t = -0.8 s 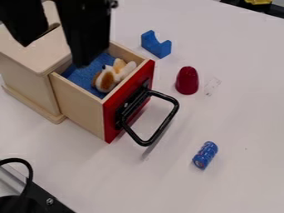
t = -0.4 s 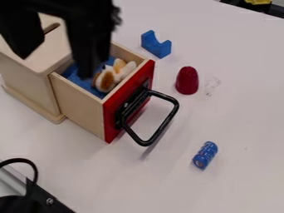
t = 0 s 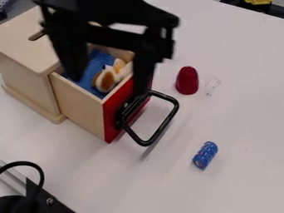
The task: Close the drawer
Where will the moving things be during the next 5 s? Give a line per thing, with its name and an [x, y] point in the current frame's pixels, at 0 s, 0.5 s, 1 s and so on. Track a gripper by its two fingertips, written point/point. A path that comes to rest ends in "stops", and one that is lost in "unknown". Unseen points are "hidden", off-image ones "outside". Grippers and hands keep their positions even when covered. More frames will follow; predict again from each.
red-fronted wooden drawer: [107, 90] [107, 90] [107, 90] [107, 90] [107, 90] [107, 90] [103, 88] [94, 82] [81, 74] [67, 66] [59, 62]
black gripper: [76, 81]/[140, 98] [120, 107]/[174, 111] [141, 118]/[185, 111] [161, 129]/[196, 110] [156, 121]/[185, 96] [145, 109]/[169, 83] [137, 104]/[160, 77] [128, 97]/[149, 69] [111, 89]/[133, 61] [92, 84]/[113, 56] [82, 82]/[102, 55]

